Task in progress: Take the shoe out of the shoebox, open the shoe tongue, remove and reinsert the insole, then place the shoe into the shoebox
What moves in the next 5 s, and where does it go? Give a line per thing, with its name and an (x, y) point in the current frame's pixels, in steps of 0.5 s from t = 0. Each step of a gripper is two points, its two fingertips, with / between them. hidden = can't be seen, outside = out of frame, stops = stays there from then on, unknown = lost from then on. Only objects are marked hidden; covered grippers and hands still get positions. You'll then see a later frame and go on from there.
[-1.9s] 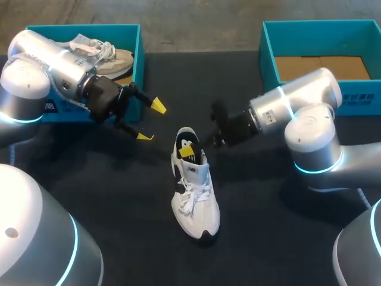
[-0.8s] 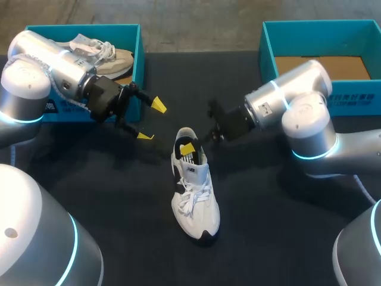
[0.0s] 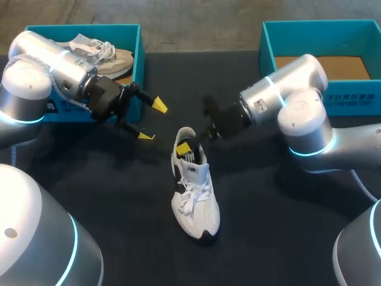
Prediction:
robot's left gripper: (165, 112)/(154, 136) (164, 111)/(153, 135) (163, 111)/(152, 134) (164, 111)/(152, 135) (162, 113)/(150, 137) (161, 111)/(149, 134) (153, 105)/(140, 128) (129, 85)/(117, 110) (108, 85)/(97, 110) (99, 81)/(88, 107) (99, 81)/(88, 107)
robot's right gripper: (177, 152)/(178, 150) (175, 143)/(177, 141) (174, 142)/(174, 142) (172, 141)/(173, 139) (170, 130)/(171, 128) (181, 134)/(181, 134) (187, 134)/(187, 134) (188, 134)/(188, 134) (181, 144)/(181, 144) (179, 150)/(179, 150) (183, 153)/(183, 153)

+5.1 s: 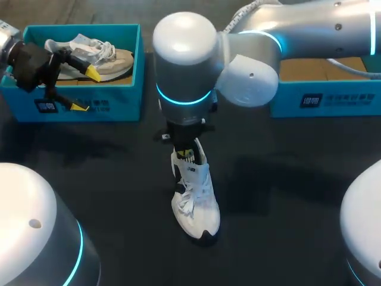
robot's right gripper: (183, 152)/(183, 152) (188, 154)/(188, 154) (196, 166)/(196, 166) (194, 170)/(194, 170) (186, 150)/(186, 150) (187, 156)/(187, 156) (186, 149)/(186, 149) (187, 156)/(187, 156) (187, 157)/(187, 157) (191, 162)/(191, 162) (187, 168)/(196, 166)

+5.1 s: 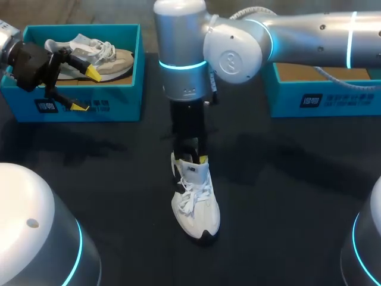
robot's right gripper: (184, 168)/(198, 165) (176, 171)/(207, 166) (177, 170)/(209, 164) (172, 159)/(206, 152) (171, 161)/(208, 152) (169, 179)/(207, 173) (189, 186)/(204, 185) (188, 175)/(196, 174) (188, 166)/(196, 165) (190, 168)/(200, 166) (192, 164)/(201, 162)

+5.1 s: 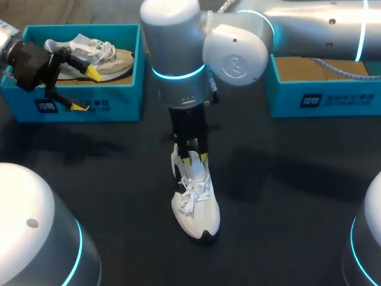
robot's right gripper: (190, 163)/(199, 161) (189, 164)/(198, 161) (187, 169)/(197, 167) (195, 163)/(203, 161) (192, 177)/(201, 175) (193, 173)/(201, 171) (194, 169)/(202, 167) (194, 165)/(202, 163) (186, 149)/(195, 143) (181, 148)/(193, 128) (179, 150)/(192, 122)

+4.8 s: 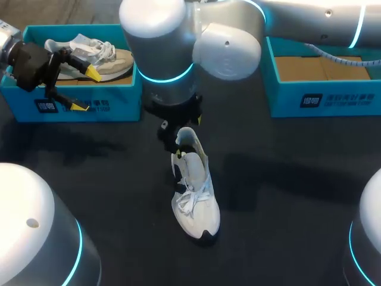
white sneaker with black accents: (195, 185) (195, 185) (195, 185) (195, 185) (195, 185) (201, 178) (203, 159) (211, 123) (213, 106) (213, 106) (252, 78)
robot's right gripper: (178, 151)/(195, 125) (188, 143)/(191, 115) (189, 140)/(185, 113) (187, 145)/(183, 120) (188, 146)/(186, 130) (189, 140)/(189, 137) (189, 120)/(188, 117) (193, 78)/(192, 74) (194, 57)/(193, 53) (194, 57)/(193, 53) (227, 35)/(225, 31)

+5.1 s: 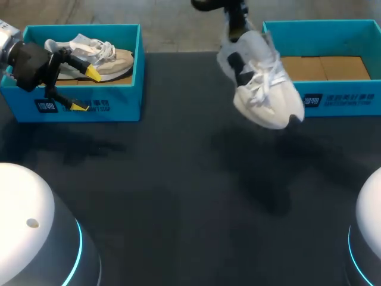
white sneaker with black accents: (260, 72) (293, 66) (312, 59) (327, 51) (357, 43) (375, 46) (373, 52) (359, 50) (347, 46) (343, 42) (343, 41)
robot's right gripper: (237, 31)/(235, 27) (276, 27)/(275, 24) (278, 27)/(277, 24) (308, 18)/(307, 15) (344, 7)/(343, 3) (371, 11)/(371, 7) outside outside outside outside outside

